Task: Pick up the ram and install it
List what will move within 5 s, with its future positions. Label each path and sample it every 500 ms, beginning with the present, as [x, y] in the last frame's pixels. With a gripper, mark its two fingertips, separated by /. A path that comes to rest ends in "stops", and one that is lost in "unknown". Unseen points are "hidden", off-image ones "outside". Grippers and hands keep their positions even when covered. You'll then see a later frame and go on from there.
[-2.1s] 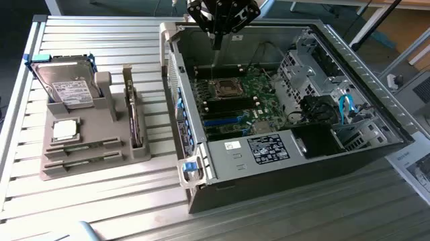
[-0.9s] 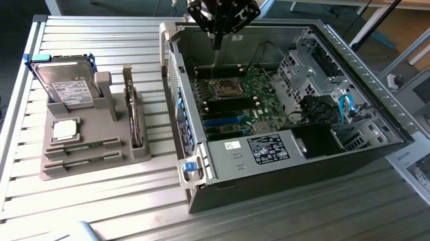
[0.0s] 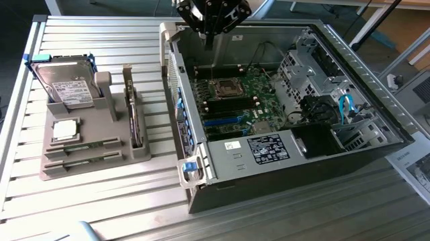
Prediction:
black robot gripper: [206, 50]/[211, 50] [199, 50]/[204, 50] [194, 50]/[199, 50] [186, 51]/[191, 51] [177, 51]/[182, 51] [169, 52]/[173, 52] [161, 53]/[166, 53] [154, 53]/[159, 53] [147, 53]/[152, 53] [140, 54]/[145, 54] [134, 54]/[139, 54]

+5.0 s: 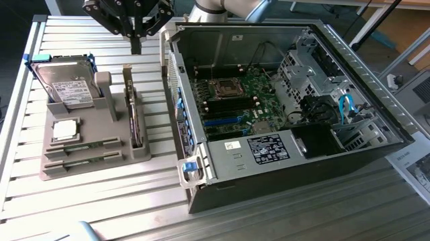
black robot gripper: [134, 54]/[139, 54] [121, 55]/[126, 55] [108, 56]/[114, 56] [96, 56]/[102, 56] [88, 57]/[94, 56] [81, 57]/[87, 57] [75, 58]/[81, 57] [68, 58]/[74, 57] [65, 60]/[71, 60] [64, 64]/[70, 63] [63, 70]/[69, 69]

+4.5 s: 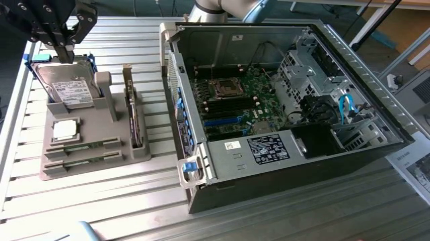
black robot gripper: [64, 64]/[70, 63] [63, 70]/[69, 69] [62, 76]/[68, 75] [61, 82]/[68, 81] [60, 84]/[67, 84] stops

